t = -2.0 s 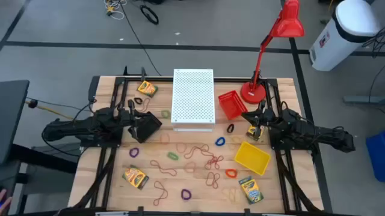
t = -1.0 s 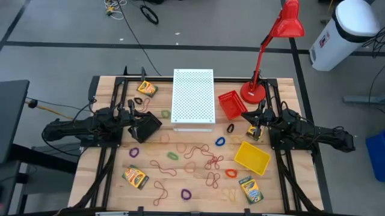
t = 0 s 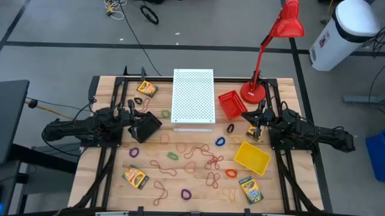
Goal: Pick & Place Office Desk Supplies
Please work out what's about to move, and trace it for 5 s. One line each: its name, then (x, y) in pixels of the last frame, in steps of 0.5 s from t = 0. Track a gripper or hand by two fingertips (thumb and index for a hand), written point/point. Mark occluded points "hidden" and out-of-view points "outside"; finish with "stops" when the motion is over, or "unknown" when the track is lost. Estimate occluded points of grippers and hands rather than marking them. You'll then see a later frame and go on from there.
robot's right gripper: (241, 115)/(241, 113) (241, 115)/(241, 113) (245, 110)/(245, 108) (265, 100)/(265, 98) (255, 98)/(255, 97) (244, 92)/(244, 92) (242, 106)/(242, 106) (241, 110)/(242, 110) (239, 116)/(240, 111) (236, 115)/(237, 112) (240, 114)/(240, 114)

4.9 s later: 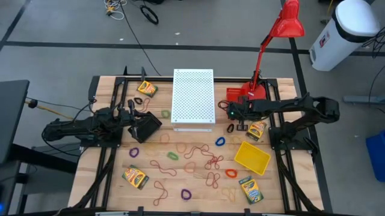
red plastic basket: (237, 101) (238, 104) (237, 105) (238, 106) (238, 106) (237, 106) (235, 101) (229, 89) (223, 77) (208, 68) (199, 76)
hand on the right: outside outside outside outside outside outside outside outside outside (236, 210)/(240, 203) (218, 199)/(221, 191)
robot's right gripper: (238, 113)/(238, 113) (242, 115)/(242, 115) (241, 118)/(242, 114) (247, 104)/(251, 102) (245, 100)/(251, 98) (242, 103)/(248, 102) (243, 102)/(244, 102) (244, 89)/(244, 89) (230, 69)/(230, 68) (210, 60)/(210, 60) (199, 67)/(199, 67)

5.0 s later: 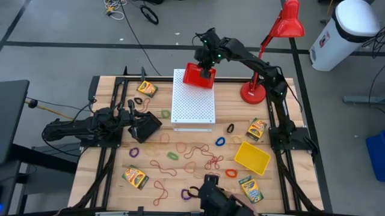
red plastic basket: (199, 76) (196, 75) (194, 75) (194, 73) stops
hand on the right: (218, 199)/(221, 191) (213, 195)/(214, 187) (210, 193)/(210, 185) (209, 191)/(209, 183) (208, 190)/(208, 182) (206, 187)/(208, 179) (203, 200)/(209, 193) outside outside outside outside
robot's right gripper: (199, 67)/(199, 67) (193, 66)/(193, 66) (191, 66)/(191, 65) (191, 63)/(191, 62) (189, 66)/(189, 65) (189, 66)/(189, 62) (187, 62)/(188, 56) (186, 74)/(186, 74) (196, 97)/(196, 97) (217, 119)/(217, 119) (233, 142)/(233, 142)

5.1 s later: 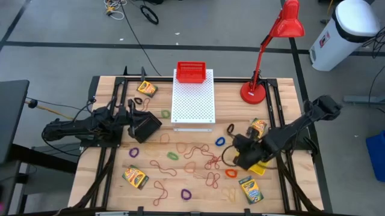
yellow plastic basket: (252, 158) (253, 157) (253, 156) (251, 154) (224, 132) (193, 97) (191, 94) stops
robot's left gripper: (151, 113)/(151, 115) (154, 121)/(154, 121) stops
robot's right gripper: (236, 146)/(236, 146) (243, 167)/(247, 161) (245, 167)/(248, 162) (245, 162)/(245, 162) (220, 141)/(220, 141) (193, 108)/(193, 108) (190, 105)/(190, 104) (190, 104)/(190, 103) (189, 103)/(189, 101) (189, 101)/(189, 97) (188, 98)/(189, 94)

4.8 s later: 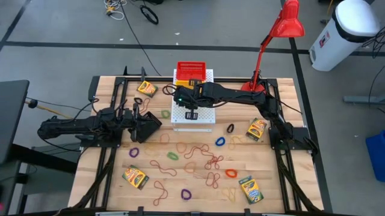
black plastic basket: (145, 127) (145, 127) (145, 127) (145, 127) (145, 127) (145, 127) (145, 127) (145, 127) (147, 127) (149, 125) (163, 121)
robot's left gripper: (154, 121)/(154, 122) (154, 120)/(154, 121) (155, 125)/(155, 125) (158, 126)/(158, 127) (159, 128)/(159, 131) (154, 131)/(156, 136) (151, 132)/(155, 138) (150, 129)/(154, 135) (149, 133)/(151, 136) (145, 134)/(146, 134) (157, 134)/(157, 135)
robot's right gripper: (189, 101)/(189, 97) (187, 100)/(188, 95) (202, 107)/(202, 107) (213, 119)/(213, 119) (219, 120)/(219, 120) (222, 117)/(222, 117) stops

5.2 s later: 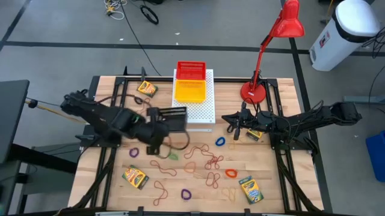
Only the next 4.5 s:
black plastic basket: (171, 119) (181, 115) (187, 112) (189, 110) stops
robot's left gripper: (167, 130)/(167, 131) (181, 126)/(181, 127) (183, 120)/(183, 121) (185, 120)/(185, 121) (187, 120)/(187, 121) (187, 120)/(187, 122) (187, 118)/(187, 121) (187, 115)/(187, 119) (188, 115)/(189, 121) (178, 115)/(178, 124)

